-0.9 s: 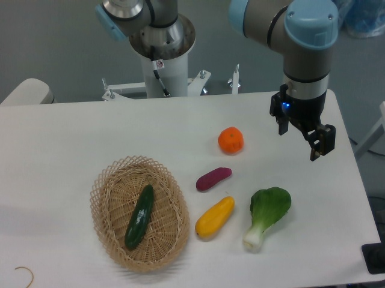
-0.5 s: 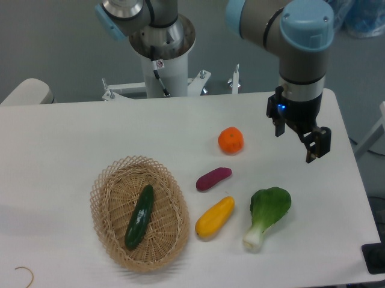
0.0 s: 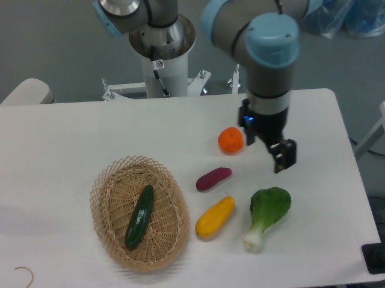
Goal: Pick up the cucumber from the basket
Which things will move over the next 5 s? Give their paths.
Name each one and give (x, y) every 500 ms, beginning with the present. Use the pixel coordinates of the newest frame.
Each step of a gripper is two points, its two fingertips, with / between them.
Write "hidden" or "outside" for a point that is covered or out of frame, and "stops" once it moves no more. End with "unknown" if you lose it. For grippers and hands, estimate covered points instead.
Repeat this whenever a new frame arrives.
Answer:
dark green cucumber: (140, 217) (140, 217) (140, 217) (140, 217) (140, 217) (140, 217) (140, 217) (140, 218) (147, 226) (209, 210) (260, 195)
black two-finger gripper: (249, 144)/(277, 172) (185, 167)/(221, 187) (164, 182)/(199, 198) (142, 196)/(177, 208) (131, 206)/(162, 214) (132, 209)/(155, 216) (132, 213)/(149, 218) (133, 214)/(149, 219) (142, 220)/(157, 227) (204, 202)/(218, 212) (256, 185)/(269, 196)

